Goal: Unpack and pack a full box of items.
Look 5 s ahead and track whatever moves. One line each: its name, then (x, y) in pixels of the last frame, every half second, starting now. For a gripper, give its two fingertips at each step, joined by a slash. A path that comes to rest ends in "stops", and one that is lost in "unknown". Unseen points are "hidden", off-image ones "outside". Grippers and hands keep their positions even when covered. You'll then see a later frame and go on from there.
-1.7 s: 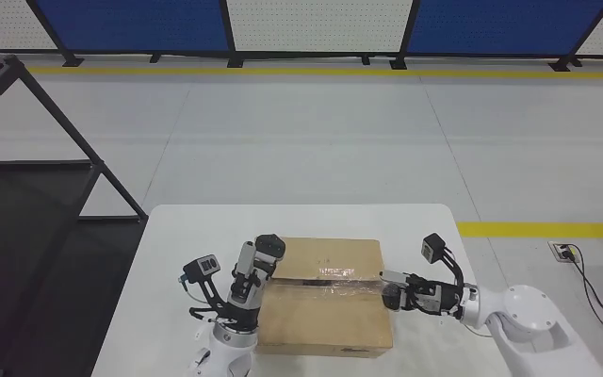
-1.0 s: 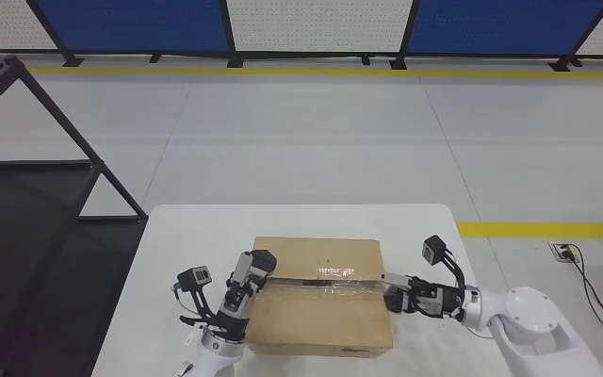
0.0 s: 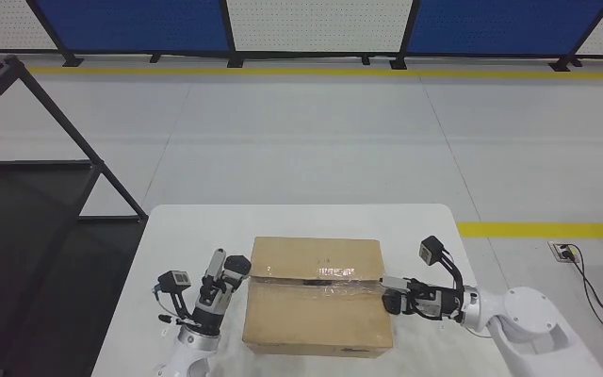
robot's left gripper: (242, 258)/(218, 251) (250, 265)/(229, 253) (251, 266)/(231, 253) (251, 267)/(233, 253) (250, 268)/(232, 255) (251, 269)/(233, 256) (252, 270)/(235, 257) (253, 270)/(236, 258) stops
robot's right gripper: (382, 277)/(383, 300) (382, 277)/(383, 300) (383, 280)/(382, 301) (382, 282)/(382, 301) (371, 281)/(375, 294) (376, 278)/(380, 288) (377, 283)/(377, 283) (373, 278)/(373, 279) (376, 279)/(377, 280) (382, 271)/(390, 292) (410, 249)/(406, 272)

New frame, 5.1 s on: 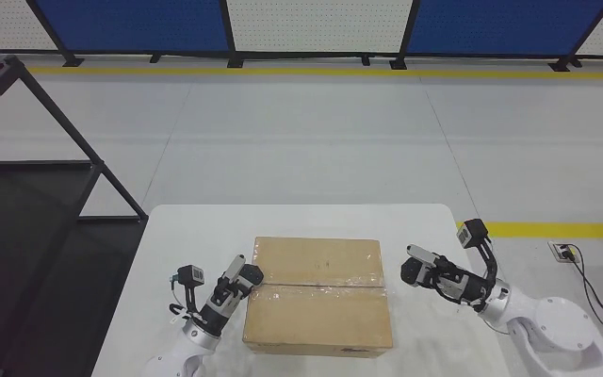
robot's left gripper: (256, 270)/(240, 257) (256, 272)/(240, 260) (257, 270)/(241, 258) (257, 271)/(241, 259) (256, 270)/(240, 258) (256, 270)/(239, 258) (257, 269)/(241, 257) (253, 266)/(235, 256) (221, 261)/(188, 259) (167, 285)/(120, 293) (148, 294)/(106, 303)
robot's right gripper: (411, 246)/(403, 267) (404, 250)/(390, 269) (372, 251)/(364, 271) (316, 258)/(328, 280) (298, 264)/(319, 286) (327, 255)/(341, 280) (370, 256)/(373, 283) (396, 258)/(389, 283) (355, 261)/(353, 283) (303, 264)/(315, 285) (265, 270)/(284, 292)

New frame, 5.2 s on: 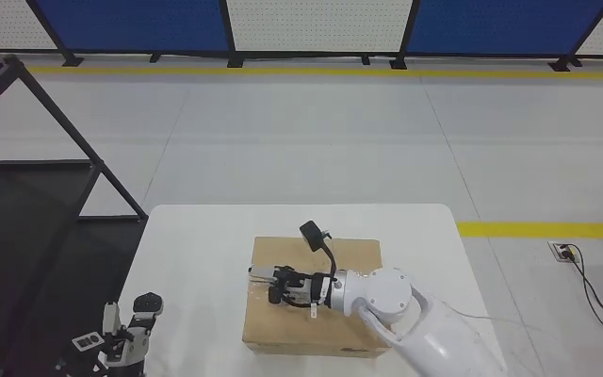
robot's left gripper: (151, 296)/(106, 307) (174, 292)/(132, 305) (182, 290)/(143, 301) (193, 285)/(157, 294) (201, 281)/(167, 290) (198, 281)/(164, 291) (191, 286)/(154, 297) (201, 283)/(167, 293) (208, 282)/(176, 292) (213, 283)/(183, 293) (212, 284)/(181, 294)
robot's right gripper: (250, 267)/(271, 290) (225, 265)/(251, 286) (235, 260)/(261, 283) (264, 257)/(283, 281) (293, 255)/(306, 280) (289, 262)/(303, 287) (267, 262)/(286, 287) (308, 257)/(317, 284) (374, 256)/(366, 284) (399, 256)/(388, 286) (404, 252)/(391, 283)

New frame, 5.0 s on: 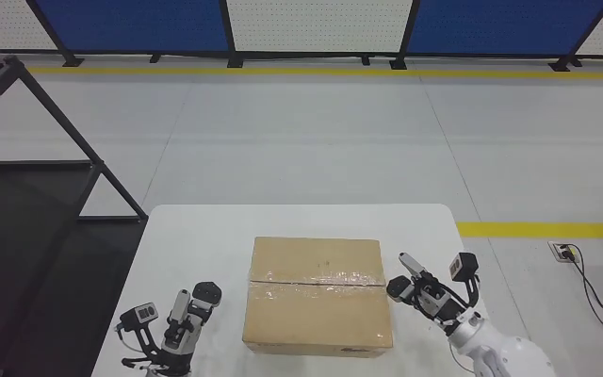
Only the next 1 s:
robot's right gripper: (404, 252)/(391, 283) (397, 251)/(385, 283) (422, 243)/(405, 275)

